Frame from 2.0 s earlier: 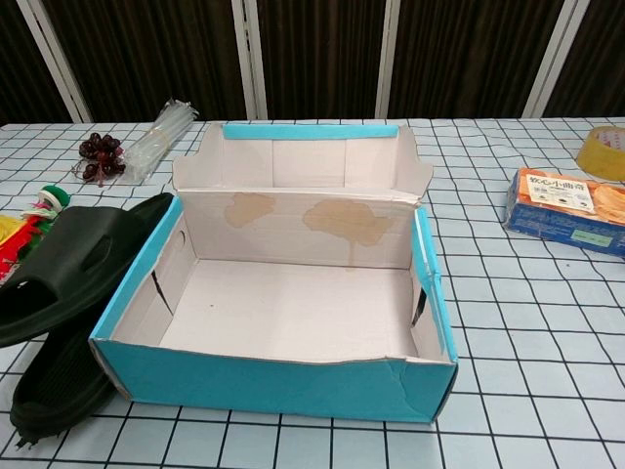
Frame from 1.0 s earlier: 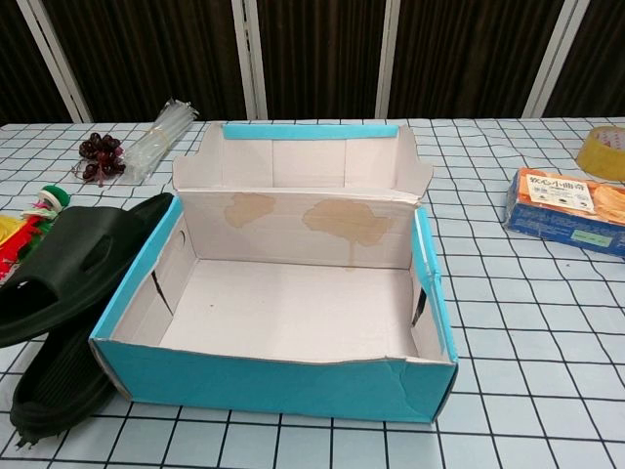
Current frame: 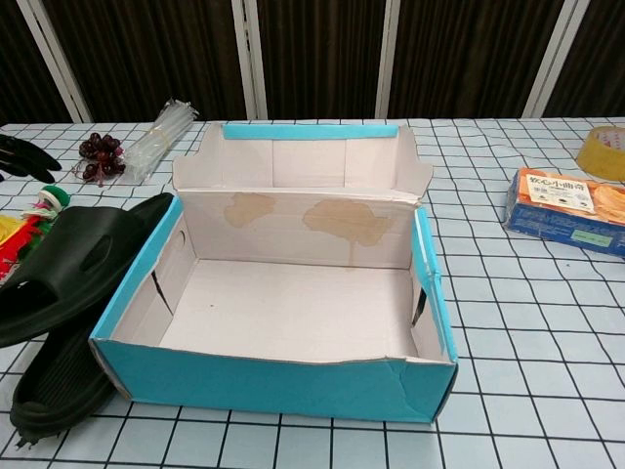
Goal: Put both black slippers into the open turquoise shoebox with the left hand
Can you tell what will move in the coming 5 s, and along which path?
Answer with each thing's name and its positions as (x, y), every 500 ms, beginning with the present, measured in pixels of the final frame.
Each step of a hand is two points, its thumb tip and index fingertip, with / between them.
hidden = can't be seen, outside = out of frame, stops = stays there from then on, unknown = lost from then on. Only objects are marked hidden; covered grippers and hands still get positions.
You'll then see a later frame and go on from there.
black slipper: (70, 268) (70, 268) (70, 268) (70, 268) (70, 265) (70, 263) (71, 263) (72, 241) (51, 154) (76, 37) (222, 47)
silver robot hand with black fingers: (0, 249)/(53, 181) (6, 269)/(86, 207) (10, 279)/(93, 208) (9, 289)/(87, 214) (17, 294)/(85, 218) (27, 292)/(90, 216) (38, 285)/(93, 215) (39, 263)/(113, 192) (12, 242)/(87, 168) outside (164, 27)/(322, 12)

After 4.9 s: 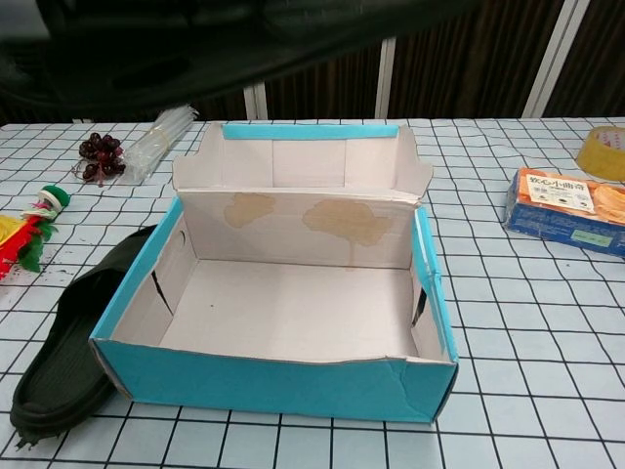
black slipper: (205, 34) (288, 98) (291, 136) (281, 174) (273, 187) (280, 192) (270, 179) (271, 164) (281, 193) (289, 207) (284, 217)
silver robot hand with black fingers: (156, 15)/(322, 5) (195, 78)/(320, 41) (208, 113)/(329, 95) (210, 150)/(324, 149) (210, 168)/(316, 164) (215, 176)/(327, 182) (208, 161)/(317, 164) (212, 153)/(315, 156) (225, 178)/(329, 186) (232, 195)/(337, 208) (223, 208)/(331, 228)

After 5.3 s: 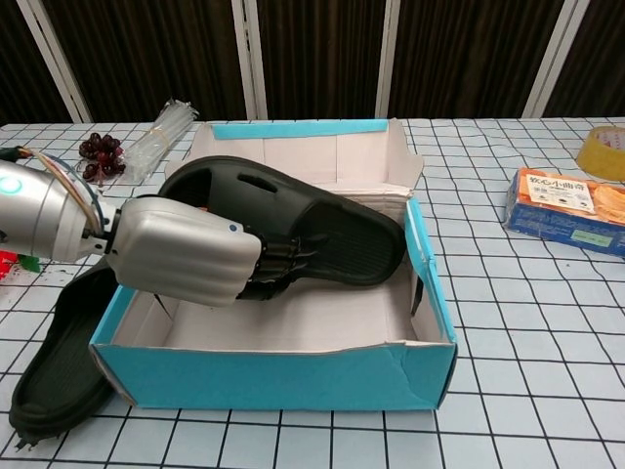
black slipper: (281, 223) (276, 228) (275, 227) (282, 229) (297, 234) (292, 227) (287, 220) (292, 221) (294, 231) (292, 237) (292, 239)
open turquoise shoebox: (282, 279) (275, 276) (275, 271) (285, 270) (304, 273) (301, 267) (296, 261) (302, 258) (307, 256) stops
silver robot hand with black fingers: (217, 215)/(327, 239) (215, 223)/(323, 244) (219, 224)/(325, 238) (230, 229)/(336, 240) (248, 243)/(356, 256) (243, 236)/(351, 249) (238, 230)/(347, 239) (244, 226)/(355, 230) (243, 227)/(357, 227) (228, 227)/(346, 224) (206, 209)/(320, 186)

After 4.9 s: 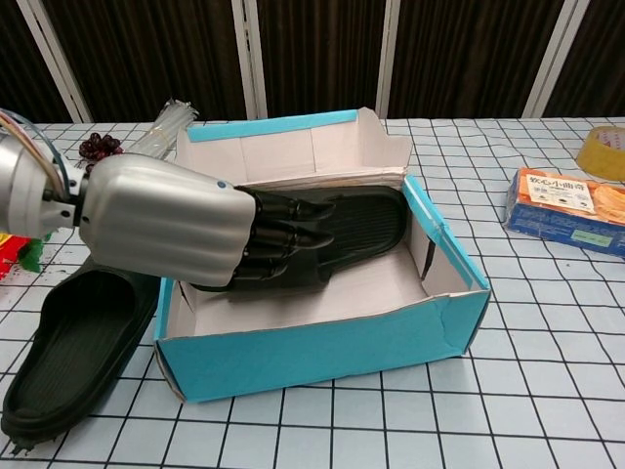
black slipper: (292, 239) (292, 239) (292, 239) (292, 239) (292, 239) (293, 239) (300, 235) (309, 233) stops
silver robot hand with black fingers: (215, 217)/(334, 207) (171, 176)/(262, 102) (96, 185)/(132, 104) (61, 216)/(69, 175) (106, 224)/(107, 192) (134, 215)/(132, 186) (164, 205)/(164, 172) (180, 208)/(186, 167) (152, 192)/(160, 145) (37, 222)/(77, 156) (38, 261)/(83, 207)

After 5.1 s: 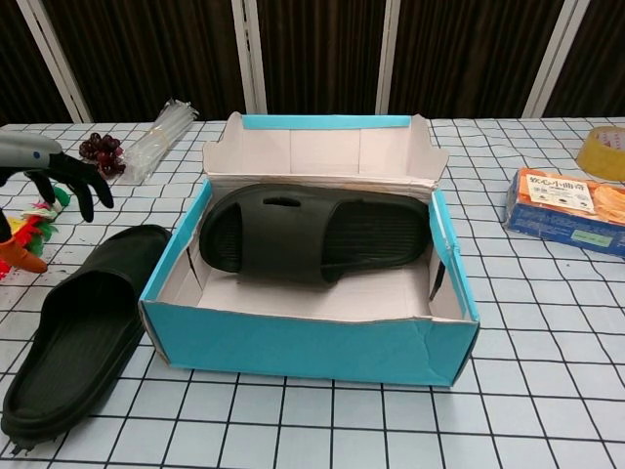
black slipper: (84, 331) (84, 331) (84, 331) (84, 331) (84, 331) (84, 332) (82, 334) (74, 332) (61, 300) (63, 191) (90, 81)
silver robot hand with black fingers: (45, 269)/(89, 219) (54, 255)/(100, 209) (69, 274)/(120, 216) (80, 282)/(127, 226) (86, 287)/(130, 234) (87, 289)/(129, 235) (89, 294)/(130, 237) (88, 286)/(123, 233) (76, 261)/(112, 209) (66, 155)/(109, 92) (62, 72)/(112, 0)

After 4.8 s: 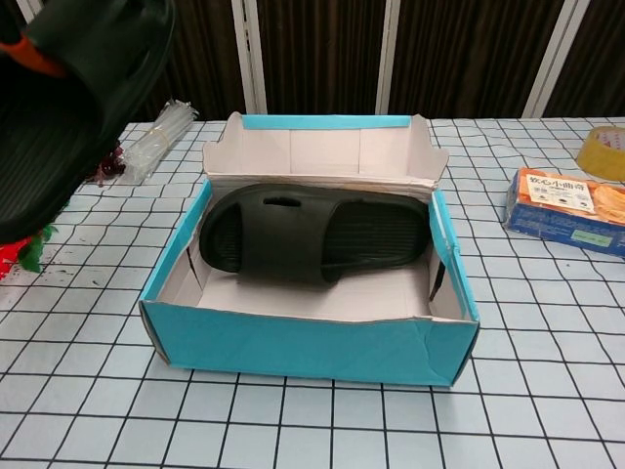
black slipper: (68, 107) (132, 27) (272, 92) (297, 142) (319, 170) (319, 193) (315, 203) (311, 216) (314, 219) (331, 222) (332, 225)
silver robot hand with black fingers: (62, 72)/(112, 0) outside (259, 68)/(405, 5) (281, 105)/(427, 50) (318, 134)/(462, 95) (322, 162)/(468, 134) (317, 172)/(460, 146) (308, 188)/(448, 166) (310, 192)/(448, 172) (328, 196)/(466, 177) (329, 199)/(466, 181)

